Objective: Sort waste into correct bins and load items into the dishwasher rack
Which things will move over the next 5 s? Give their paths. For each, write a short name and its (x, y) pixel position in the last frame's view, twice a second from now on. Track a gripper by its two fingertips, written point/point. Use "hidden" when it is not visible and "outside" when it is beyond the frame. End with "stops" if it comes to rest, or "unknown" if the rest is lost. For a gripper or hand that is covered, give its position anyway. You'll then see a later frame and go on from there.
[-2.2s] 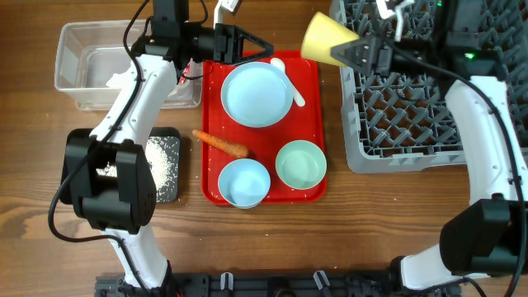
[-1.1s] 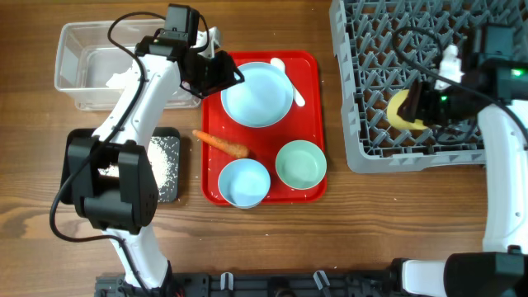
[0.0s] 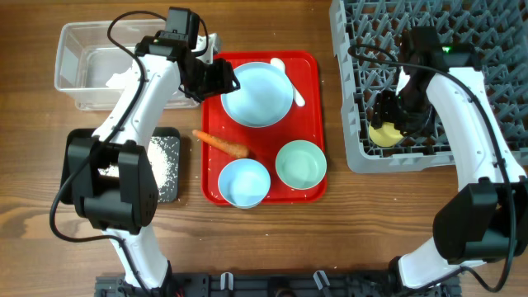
yellow cup: (385, 132) (379, 143) stops
light blue plate: (257, 94) (257, 94) (257, 94) (257, 94) (257, 94) (257, 94) (255, 97) (278, 52) (392, 20) (463, 36) (461, 51)
robot's left gripper: (219, 90)/(238, 86) (217, 90)/(240, 85) (212, 69)/(240, 71) (201, 54)/(236, 64) (126, 64)/(164, 56) (120, 68)/(160, 58) stops
robot's right gripper: (376, 127)/(407, 133) (370, 116)/(408, 125) (360, 65)/(397, 71) (306, 49)/(338, 50) (278, 87)/(298, 92) (286, 106)/(292, 108) (287, 106)/(288, 106) (320, 55)/(321, 55) (473, 16)/(475, 16) outside (521, 13)/(522, 13)

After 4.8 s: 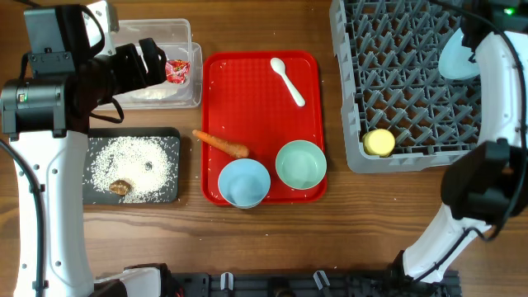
light blue plate: (462, 53) (459, 49) (459, 42) stops
white plastic spoon: (287, 81) (287, 81) (287, 81) (287, 81) (287, 81) (287, 81) (287, 81) (287, 81) (278, 83) (263, 87) (263, 87)
robot's right gripper: (520, 24)/(521, 24) (507, 12)/(512, 10) (467, 27)/(516, 5) outside (265, 50)/(297, 39) (265, 70)/(288, 66) (267, 61)/(288, 60) (268, 66)/(286, 67) (275, 69)/(279, 69) (274, 74)/(275, 74) (250, 78)/(270, 73)

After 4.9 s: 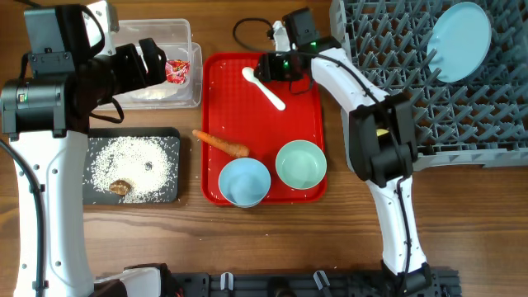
white plastic spoon: (263, 87) (263, 87) (263, 86) (264, 90) (265, 97) (268, 97) (271, 96) (271, 96) (271, 96) (275, 90) (331, 65)
robot's right gripper: (254, 75)/(273, 73) (236, 88)/(257, 78) (254, 79)/(261, 76) (258, 83)/(261, 81) (261, 90)/(263, 90) (264, 87)/(265, 87) (270, 85)/(271, 85) (257, 83)/(276, 82) (265, 89)/(270, 90) (262, 91)/(263, 91) (321, 29)/(323, 29)

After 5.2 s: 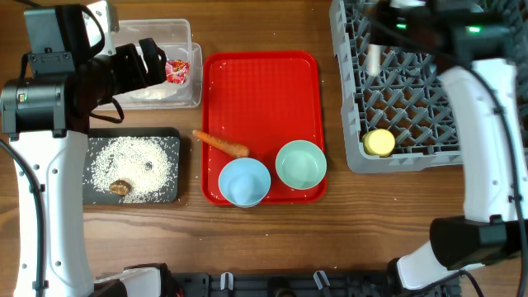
white plastic spoon: (376, 46) (399, 74) (378, 68) stops
green bowl: (300, 164) (300, 164) (300, 164) (300, 164) (302, 163) (303, 163) (303, 155) (301, 142) (300, 139) (301, 134) (303, 128)
robot's right gripper: (375, 22)/(376, 22) (400, 58)/(401, 58) (376, 66)/(392, 66) (365, 49)/(384, 49) (305, 76)/(326, 69) (296, 149)/(314, 143) (303, 149)/(322, 142) (307, 139)/(326, 133) (317, 130)/(329, 129) (315, 132)/(324, 131) (318, 133)/(319, 133)

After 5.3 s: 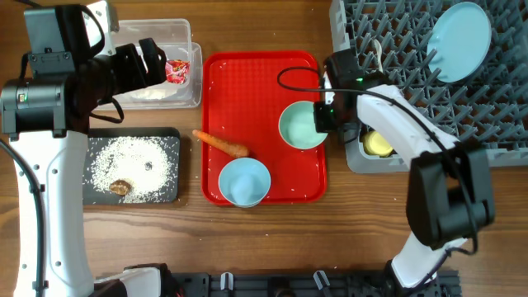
green bowl: (304, 125) hidden hidden hidden hidden (419, 37) (408, 47) (397, 58) (392, 62) (388, 63) (385, 65)
robot's right gripper: (326, 125)/(326, 125) (394, 39)/(395, 39) outside (429, 16)/(429, 16) (434, 20)/(435, 20) (431, 25)/(431, 25) (423, 26)/(424, 26) (383, 40)/(413, 17) (368, 13)/(409, 0) (270, 75)/(307, 70) (251, 154)/(281, 142)

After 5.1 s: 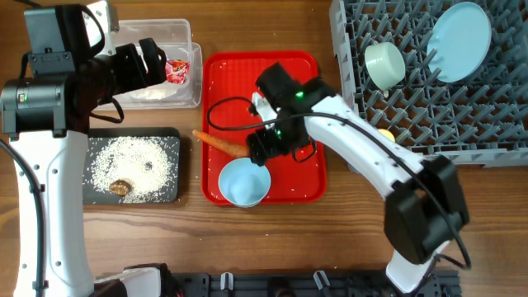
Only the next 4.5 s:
light blue bowl: (244, 183) (252, 178) (273, 146) hidden hidden hidden (417, 2) (403, 7) (393, 12) (385, 19)
robot's right gripper: (254, 160)/(282, 149) (273, 172)/(283, 168) (288, 160)/(289, 160) (375, 60)/(375, 60) outside outside outside (404, 4)/(413, 1) outside outside

